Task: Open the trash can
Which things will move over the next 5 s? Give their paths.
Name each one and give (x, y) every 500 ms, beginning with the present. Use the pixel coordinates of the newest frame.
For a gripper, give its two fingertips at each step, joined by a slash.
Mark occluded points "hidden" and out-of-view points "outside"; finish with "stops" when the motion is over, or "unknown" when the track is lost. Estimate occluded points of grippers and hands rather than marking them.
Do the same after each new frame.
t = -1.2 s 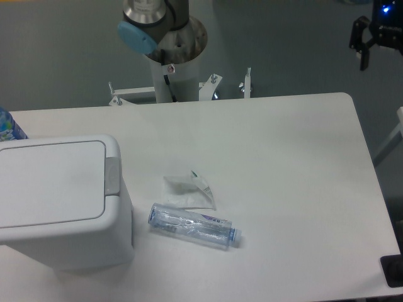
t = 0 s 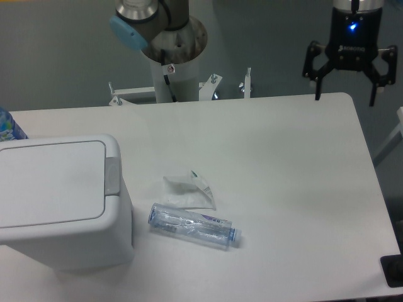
gripper: (368, 105)/(318, 99) (321, 124)/(269, 123) (268, 144)/(217, 144) (218, 165)/(170, 166) (185, 174)/(139, 173) (178, 177)/(132, 176) (168, 180)/(122, 178) (163, 182)/(116, 180) (160, 184)/(114, 182) (161, 187)/(114, 184) (161, 187)/(115, 185)

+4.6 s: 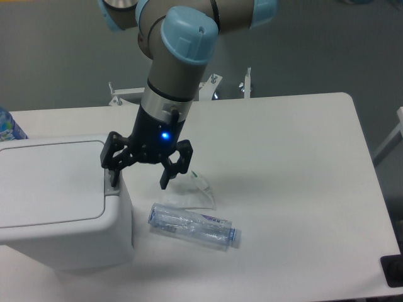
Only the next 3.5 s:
white trash can lid: (50, 183) (50, 183) (50, 183) (35, 172) (3, 179) (3, 181) stops
gripper: (161, 187)/(114, 184) (161, 187)/(115, 185) (161, 187)/(115, 185) (161, 188)/(115, 186) (161, 188)/(115, 186) (164, 189)/(116, 185) (227, 183)/(174, 182) (319, 150)/(265, 164)

